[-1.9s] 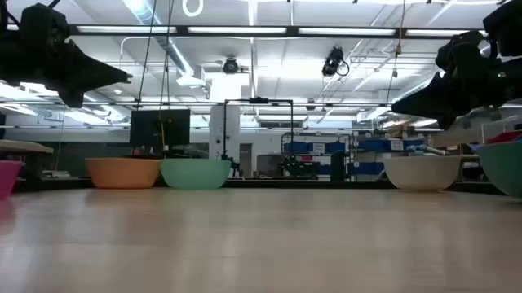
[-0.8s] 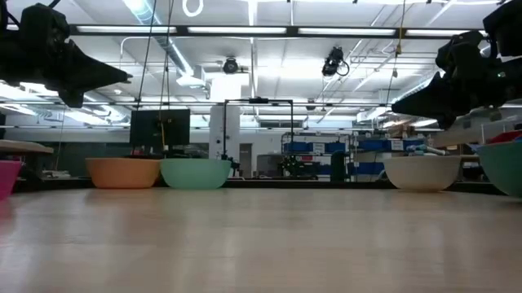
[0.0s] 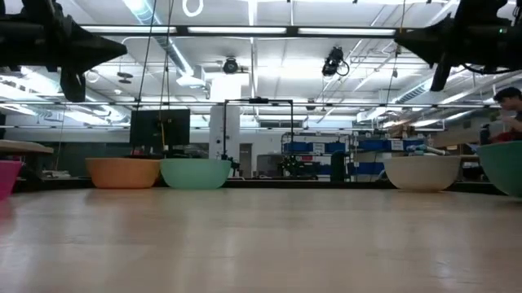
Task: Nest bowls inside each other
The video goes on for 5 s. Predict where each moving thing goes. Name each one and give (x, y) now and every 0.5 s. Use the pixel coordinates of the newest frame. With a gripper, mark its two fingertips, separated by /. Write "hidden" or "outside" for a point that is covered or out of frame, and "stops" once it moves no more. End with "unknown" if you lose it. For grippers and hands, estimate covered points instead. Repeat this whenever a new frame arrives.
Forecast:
mint green bowl: (195, 173) (195, 173) (195, 173) (195, 173) (195, 173) (195, 173) (195, 173) (195, 173) (203, 173) (220, 173) (245, 172)
robot's left gripper: (126, 50)/(125, 48) (123, 33)/(123, 31) (125, 58)/(125, 56) (127, 65)/(128, 64) (146, 84)/(146, 81) (177, 103)/(177, 101) (230, 133)/(231, 132) (205, 141)/(206, 141) (212, 182)/(213, 182) (245, 177)/(246, 177) (265, 179)/(265, 178)
robot's right gripper: (394, 38)/(394, 38) (381, 78)/(381, 78) (310, 113)/(310, 113) (253, 113)/(253, 113) (256, 97)/(256, 97) (254, 87)/(254, 87) (256, 82)/(256, 82) (279, 54)/(279, 54) (285, 35)/(285, 35) (296, 28)/(296, 28) outside

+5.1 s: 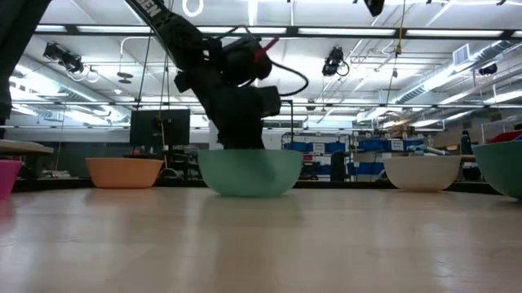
mint green bowl: (250, 172) (259, 171) (265, 171) (265, 171) (265, 171) (265, 171) (265, 171) (265, 171) (265, 171) (265, 171) (260, 171)
orange bowl: (124, 173) (124, 173) (124, 173) (124, 173) (124, 173) (124, 173) (124, 173) (147, 155) (175, 134) (222, 98) (249, 122)
robot's left gripper: (271, 176)/(271, 175) (288, 164)/(289, 163) (262, 135)/(264, 137) (179, 134)/(181, 135) (131, 140)/(133, 142) (125, 151)/(129, 155) (126, 174)/(131, 180) (128, 181)/(128, 182) (184, 129)/(184, 129) (214, 77)/(213, 76) (239, 115)/(239, 114)
robot's right gripper: outside outside outside (339, 13)/(339, 13) (338, 22)/(338, 22) (338, 26)/(338, 26) (337, 24)/(337, 24) (336, 25)/(336, 25) (338, 33)/(338, 33) (352, 23)/(352, 23) (356, 17)/(356, 17)

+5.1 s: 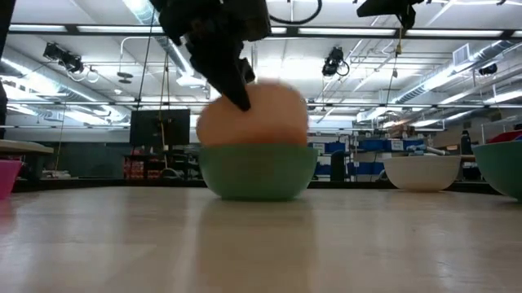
beige bowl: (422, 173) (422, 173) (422, 173) (414, 170) (404, 167) (380, 148) (305, 91) (271, 131) (266, 143) (265, 152) (266, 160)
robot's left gripper: (248, 110)/(246, 107) (247, 63)/(244, 58) (184, 20)/(186, 15) (168, 21)/(171, 17) (165, 23)/(168, 20) (157, 18)/(160, 14) (153, 20)/(158, 17) (149, 21)/(155, 17) (148, 26)/(153, 22) (170, 49)/(173, 41) (177, 38)/(179, 27)
robot's right gripper: (356, 15)/(356, 15) (379, 64)/(382, 69) (410, 134)/(416, 136) (396, 150)/(406, 151) (404, 169)/(412, 169) (354, 134)/(354, 134) (301, 64)/(301, 64) (259, 95)/(260, 98) (324, 52)/(332, 75) (507, 91)/(513, 95) outside

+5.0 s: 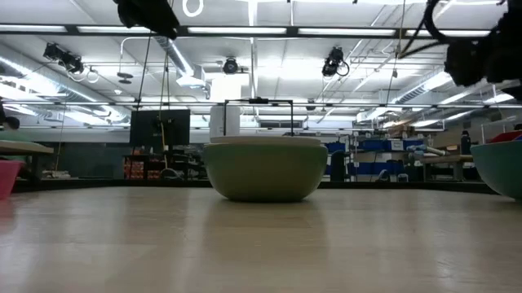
mint green bowl: (265, 171) (266, 171) (266, 171) (267, 171) (267, 171) (267, 171) (267, 171) (270, 171) (273, 171) (277, 171) (280, 171)
beige bowl: (266, 160) (266, 160) (266, 160) (267, 160) (267, 160) (267, 160) (267, 160) (270, 160) (273, 159) (277, 159) (280, 158)
dark teal bowl: (515, 169) (426, 151) (338, 132) (267, 118) (267, 120) (267, 121) (267, 121) (270, 129) (273, 137) (276, 145) (280, 145)
robot's left gripper: (177, 38)/(179, 27) (173, 35)/(173, 23) (170, 39)/(170, 28) (167, 40)/(167, 31) (176, 48)/(175, 38) (192, 47)/(191, 35) (191, 44)/(190, 32) (185, 28)/(186, 18) (179, 25)/(180, 16) (176, 27)/(176, 19) (166, 26)/(165, 15)
robot's right gripper: outside (482, 123)/(483, 123) (283, 81)/(283, 81) (256, 81)/(263, 90) (457, 6)/(465, 30) outside outside (468, 59)/(468, 59) (291, 56)/(291, 56) (250, 72)/(251, 74) (272, 80)/(283, 93)

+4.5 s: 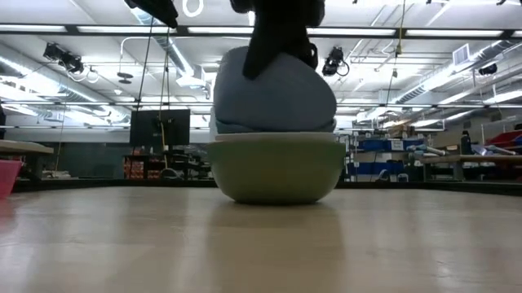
beige bowl: (277, 159) (280, 158) (284, 158) stops
dark teal bowl: (276, 145) (280, 145) (284, 146) stops
blue-gray bowl: (273, 96) (278, 100) (283, 105) (285, 107) (285, 107) (285, 107) (286, 111) (287, 119) (288, 127) stops
pink bowl: (3, 179) (3, 179) (3, 179) (3, 179) (9, 168) (84, 95) hidden hidden hidden hidden hidden
robot's left gripper: (176, 27)/(176, 19) (166, 26)/(165, 15) (30, 76)/(6, 70) outside outside (48, 100)/(48, 100) (201, 44)/(201, 44) (247, 68)/(247, 68) (264, 45)/(255, 35) (31, 20)/outside outside
robot's right gripper: (250, 72)/(251, 74) (272, 80)/(283, 93) outside outside outside outside outside outside outside outside outside

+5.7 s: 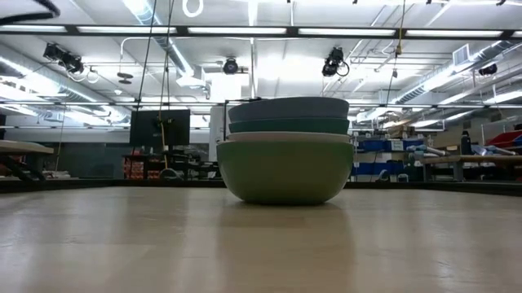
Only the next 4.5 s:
translucent yellow bowl: hidden (84, 86) (185, 81) (271, 82) (287, 103) stops
robot's left gripper: outside (55, 94)/(55, 94) (230, 71)/(230, 71) (266, 68)/(261, 63) (223, 54)/(203, 35) outside outside outside outside outside

